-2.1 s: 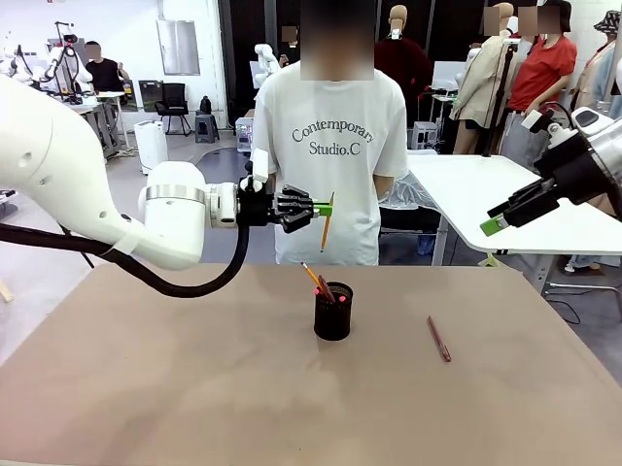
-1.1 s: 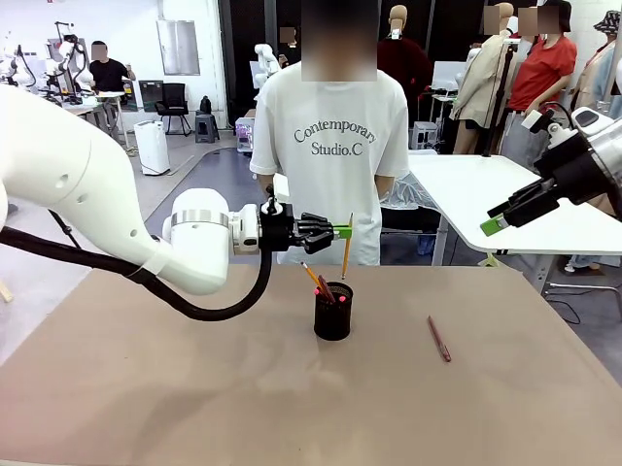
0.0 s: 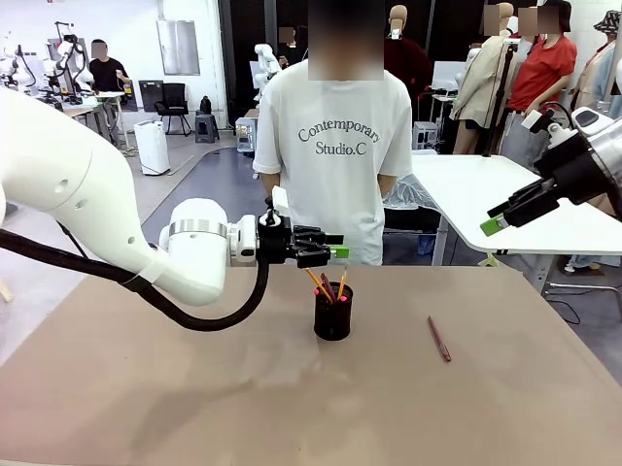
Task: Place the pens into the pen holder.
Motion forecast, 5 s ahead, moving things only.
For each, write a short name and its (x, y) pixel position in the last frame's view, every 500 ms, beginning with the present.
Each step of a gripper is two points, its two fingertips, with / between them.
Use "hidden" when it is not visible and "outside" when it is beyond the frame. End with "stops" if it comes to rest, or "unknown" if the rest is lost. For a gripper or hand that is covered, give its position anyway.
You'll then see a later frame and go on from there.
robot's left gripper: (348, 252)/(343, 240) (343, 253)/(336, 232) (342, 255)/(335, 233) (324, 264)/(321, 244) (278, 250)/(281, 232) (237, 232)/(240, 212) (220, 222)/(219, 200) stops

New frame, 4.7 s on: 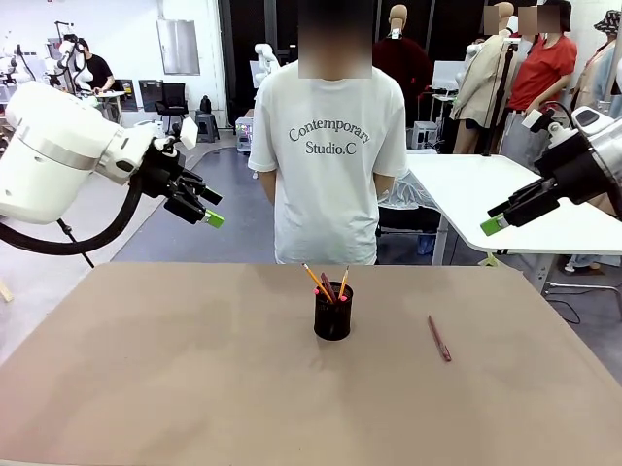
robot's right gripper: (491, 218)/(484, 230) (491, 218)/(484, 230) (480, 226)/(467, 234) (467, 247)/(441, 252) (473, 282)/(438, 286) (473, 289)/(436, 293) (474, 290)/(436, 294) (454, 308)/(416, 308) (449, 315)/(410, 316) (456, 323)/(417, 324) (459, 329)/(420, 330)

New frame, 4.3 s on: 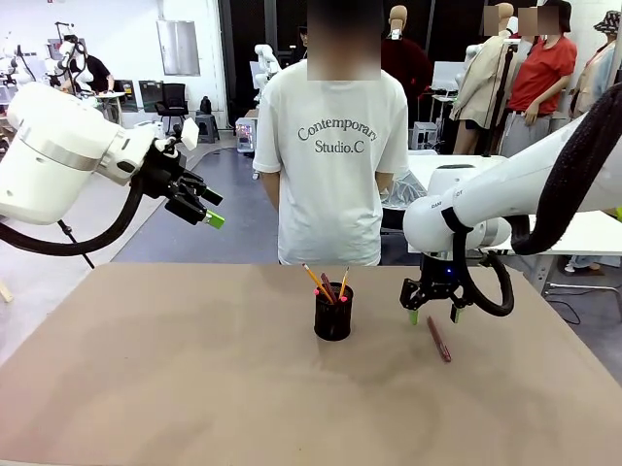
dark red pen: (439, 339) (439, 339) (439, 339) (441, 339) (444, 340) (428, 331) (414, 311) (410, 279) (405, 247) (404, 234) (406, 234)
robot's right gripper: (453, 321)/(415, 322) (458, 327)/(419, 328) (460, 331)/(421, 331) (452, 332)/(427, 332) (443, 331)/(437, 331) (440, 331)/(436, 331) (403, 300)/(399, 299) (384, 252)/(381, 251) (392, 224)/(391, 225) (401, 222)/(401, 222) (401, 223)/(401, 224)

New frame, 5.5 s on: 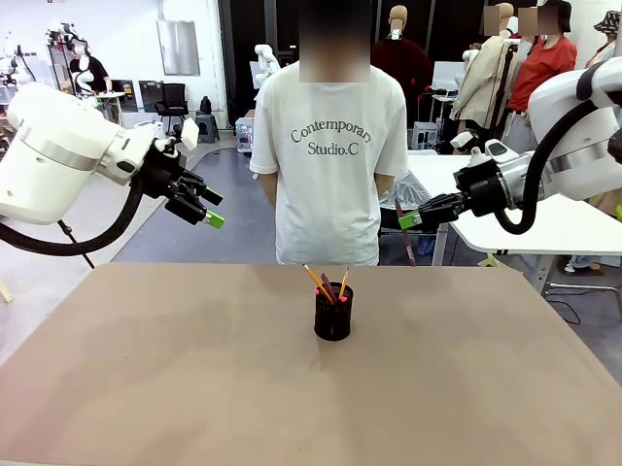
dark red pen: (405, 233) (380, 235) (359, 245) (338, 258) (334, 263) (333, 278) (331, 301) stops
robot's right gripper: (400, 222)/(401, 223) (379, 224)/(379, 226) (346, 233)/(346, 235) (331, 248)/(331, 250) (331, 252)/(331, 254) (332, 252)/(331, 255) (334, 247)/(333, 259) (338, 245)/(338, 263) (338, 247)/(339, 264) (346, 246)/(347, 264) (387, 233)/(390, 249)

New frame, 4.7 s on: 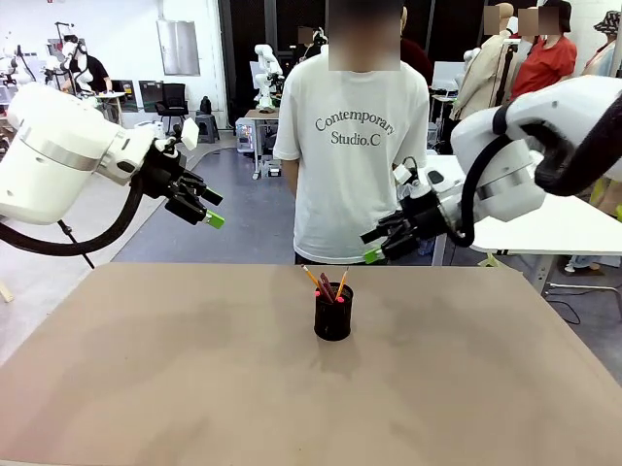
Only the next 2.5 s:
robot's right gripper: (361, 241)/(362, 258) (404, 226)/(411, 242) (435, 206)/(441, 220) (448, 199)/(455, 214) stops

